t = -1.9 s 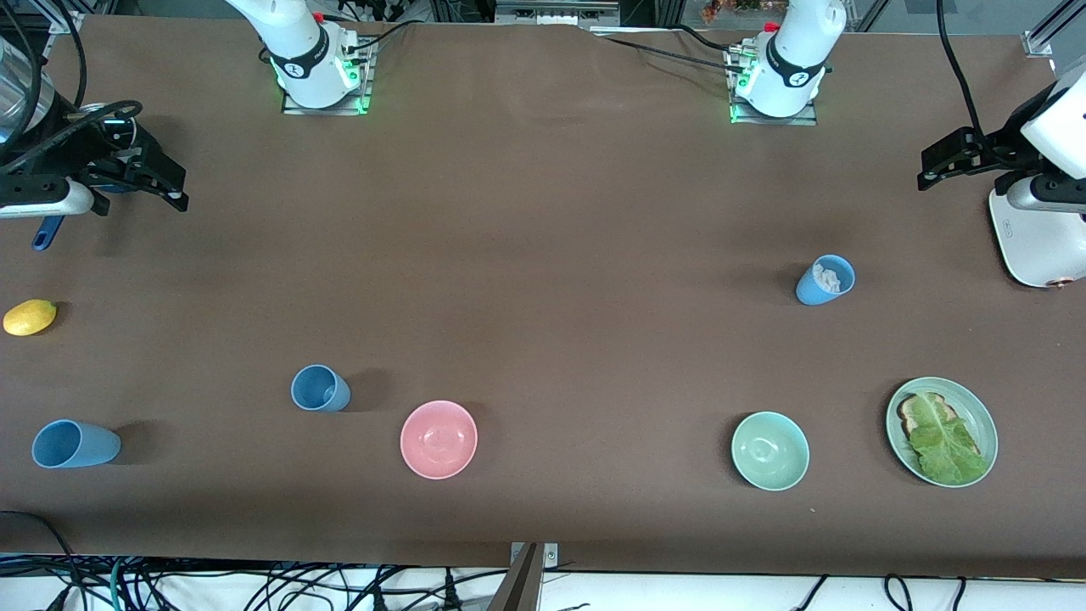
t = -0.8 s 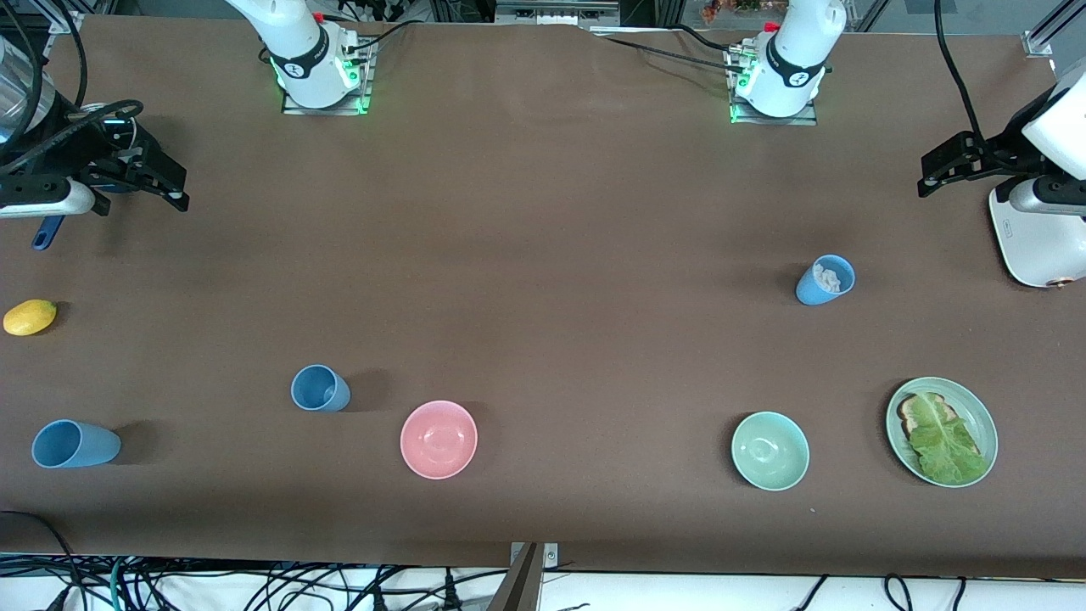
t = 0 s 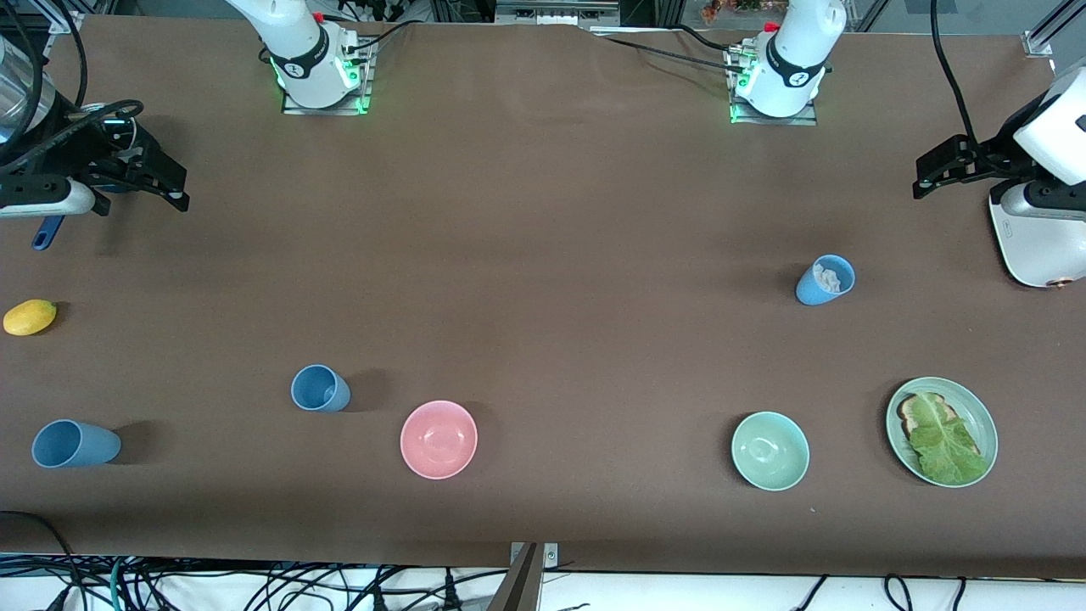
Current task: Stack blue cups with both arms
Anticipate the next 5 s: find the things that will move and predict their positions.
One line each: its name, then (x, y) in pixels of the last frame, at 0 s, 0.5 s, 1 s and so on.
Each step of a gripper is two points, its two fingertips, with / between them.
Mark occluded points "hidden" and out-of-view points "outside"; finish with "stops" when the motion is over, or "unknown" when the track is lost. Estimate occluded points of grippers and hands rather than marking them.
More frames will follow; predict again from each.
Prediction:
robot's left gripper: (917, 191)/(989, 196) (915, 191)/(987, 196) (915, 191)/(987, 196) (915, 191)/(987, 196) (914, 191)/(986, 196) (911, 190)/(982, 196) (930, 215)/(997, 224) (915, 256)/(974, 265) (877, 274)/(931, 283) (852, 278)/(903, 287) (841, 278)/(891, 287)
robot's right gripper: (110, 210)/(182, 206) (110, 210)/(182, 206) (110, 210)/(182, 206) (111, 210)/(183, 206) (110, 210)/(182, 206) (110, 209)/(182, 205) (109, 210)/(182, 206) (110, 211)/(182, 207) (132, 228)/(200, 223) (143, 244)/(210, 238) (158, 265)/(225, 257)

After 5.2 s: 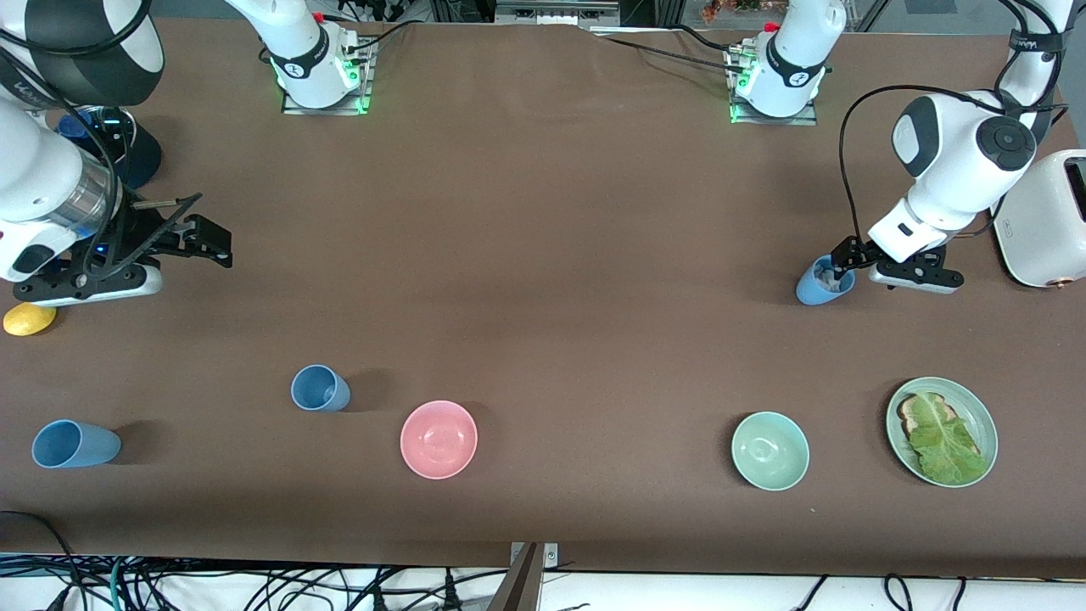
blue cup with white crumpled paper: (825, 280) (825, 280) (825, 280) (825, 280) (825, 287) (828, 284) (815, 273) (774, 260) (693, 250) (603, 243) (572, 265)
robot's left gripper: (838, 276)/(887, 285) (833, 276)/(881, 284) (827, 282)/(875, 289) (827, 286)/(865, 292) (842, 291)/(846, 292) (847, 290)/(850, 290) (846, 277)/(850, 277) (802, 264)/(806, 264) (714, 248)/(718, 247) (618, 235)/(622, 234) (569, 252)/(572, 250)
robot's right gripper: (160, 271)/(226, 263) (169, 290)/(234, 282) (187, 318)/(249, 310) (219, 341)/(275, 335) (228, 349)/(281, 343) (220, 342)/(275, 336) (222, 351)/(276, 346) (237, 369)/(288, 363) (246, 388)/(295, 383) (255, 398)/(303, 393) (263, 397)/(308, 392)

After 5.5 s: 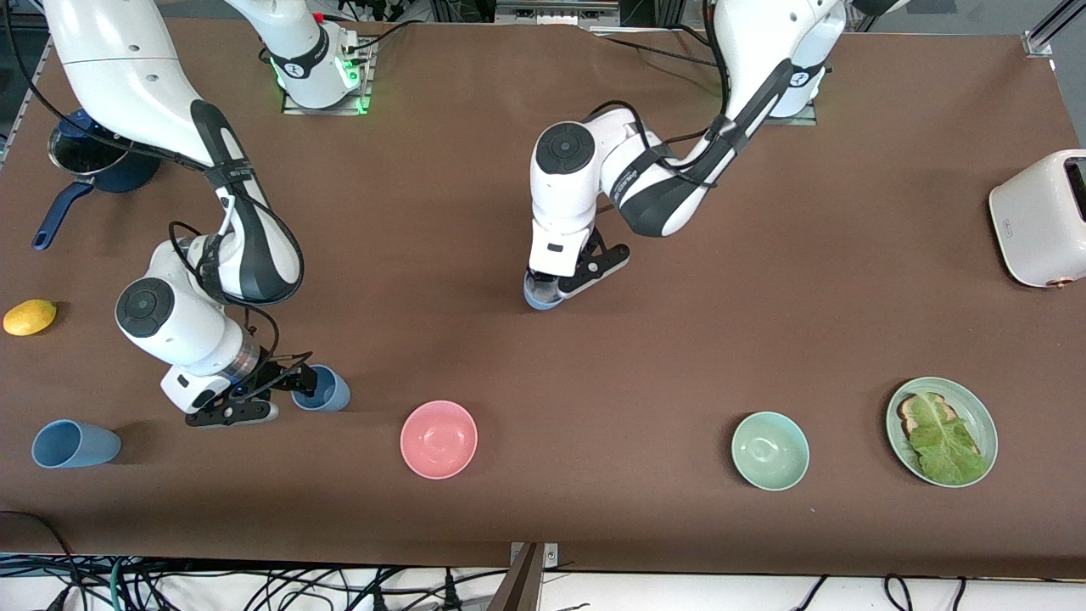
empty blue cup: (321, 389) (321, 389) (321, 389) (321, 389) (322, 388) (323, 387) (323, 381) (320, 356) (351, 320) (408, 282) (473, 274)
robot's left gripper: (560, 278)/(563, 277) (561, 290)/(564, 288) (558, 290)/(561, 288) (551, 295)/(566, 286) (539, 301)/(574, 281) (537, 303)/(576, 285) (550, 303)/(596, 287) (585, 280)/(638, 268) (668, 275)/(731, 268) (772, 279)/(842, 273) (881, 263)/(957, 264)
robot's right gripper: (268, 396)/(308, 392) (278, 396)/(310, 393) (285, 396)/(308, 393) (291, 395)/(306, 394) (297, 394)/(306, 393) (300, 393)/(304, 393) (306, 393)/(308, 393) (295, 369)/(297, 369) (324, 317)/(327, 317) (383, 285)/(386, 285) (448, 276)/(451, 276)

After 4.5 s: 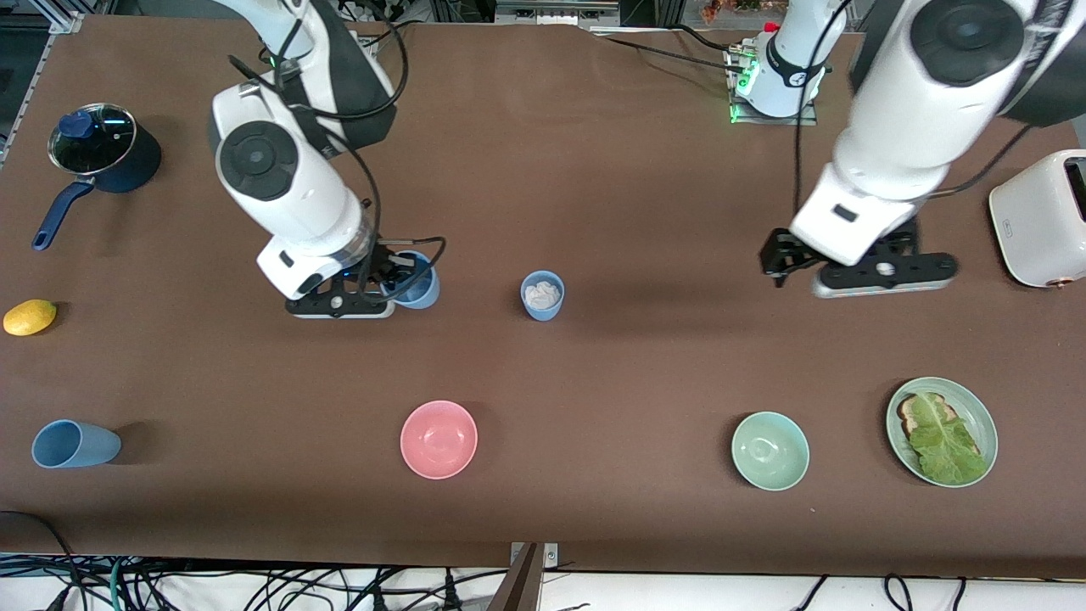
empty blue cup: (411, 280) (476, 273) (527, 272) (541, 272) (541, 277) (545, 280) stops
robot's left gripper: (778, 279)/(849, 273) (886, 262)/(962, 264) (939, 239)/(1020, 244) (960, 195)/(1039, 198) (974, 183)/(1051, 188) (964, 187)/(1038, 192) (955, 178)/(1028, 184) (953, 177)/(1026, 182) (948, 178)/(1020, 184) stops
robot's right gripper: (386, 285)/(389, 285) (451, 275)/(454, 276) (501, 272)/(504, 273) (516, 266)/(519, 266) (516, 272)/(518, 273) (520, 274)/(523, 275) (521, 275)/(524, 276) (519, 277)/(522, 277) (508, 276)/(530, 282) (445, 270)/(495, 280) (283, 236)/(347, 237)

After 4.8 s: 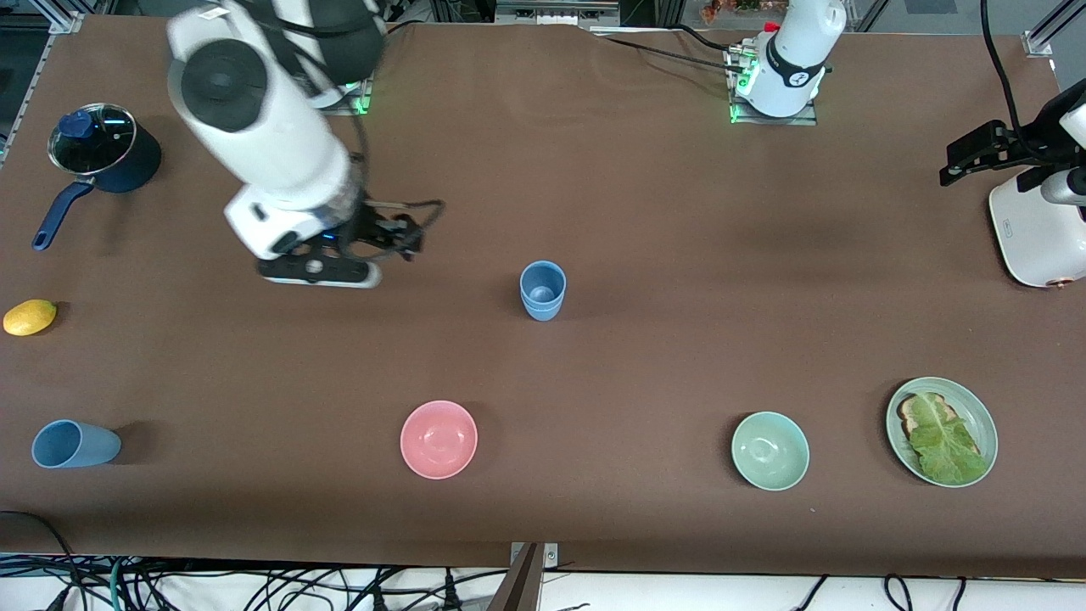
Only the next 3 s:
robot's right gripper: (350, 252)/(409, 256) (186, 212)/(254, 208) (100, 194)/(173, 190) (103, 196)/(174, 193) (105, 197)/(176, 193) (114, 197)/(185, 192) (114, 196)/(185, 191)

